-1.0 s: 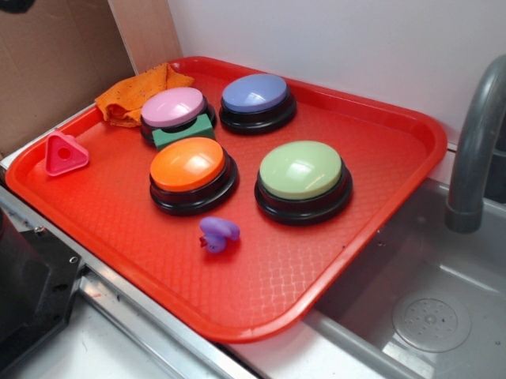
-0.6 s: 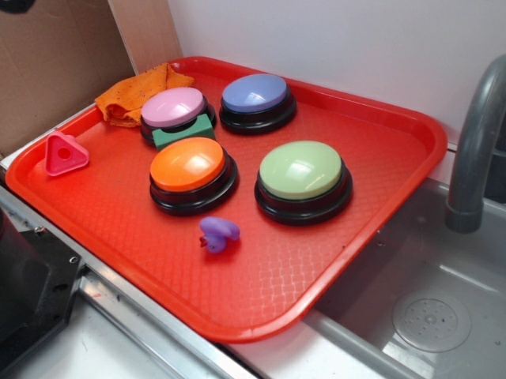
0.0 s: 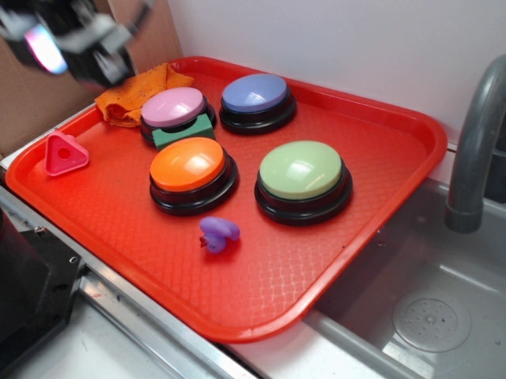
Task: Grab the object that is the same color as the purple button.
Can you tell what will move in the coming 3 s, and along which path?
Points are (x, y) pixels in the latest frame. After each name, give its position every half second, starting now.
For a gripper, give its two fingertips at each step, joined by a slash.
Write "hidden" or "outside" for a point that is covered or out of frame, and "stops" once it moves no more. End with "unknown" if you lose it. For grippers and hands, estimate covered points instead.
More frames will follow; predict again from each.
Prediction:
purple rubber duck: (218, 234) (218, 234) (218, 234) (218, 234) (210, 231) (191, 184) (139, 101)
robot's right gripper: (62, 72)/(112, 82) (148, 160)/(206, 167) (189, 204)/(253, 214) (194, 230)/(257, 239) (198, 238)/(245, 243) (205, 202)/(247, 208) (138, 98)/(175, 103)

